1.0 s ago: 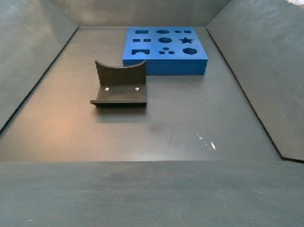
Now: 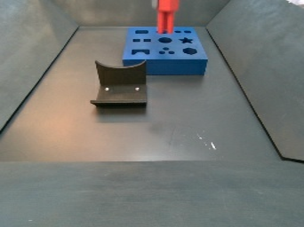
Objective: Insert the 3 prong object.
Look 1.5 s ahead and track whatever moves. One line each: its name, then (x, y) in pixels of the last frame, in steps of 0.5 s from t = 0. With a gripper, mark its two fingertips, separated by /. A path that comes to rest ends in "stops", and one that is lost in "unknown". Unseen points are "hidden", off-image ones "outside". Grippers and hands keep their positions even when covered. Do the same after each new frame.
red three-prong peg: (167, 8) (169, 27) (168, 36) (167, 45)
robot gripper: (156, 6)/(176, 0) (157, 25)/(177, 18) (158, 36)/(177, 29) (157, 45)/(175, 38)

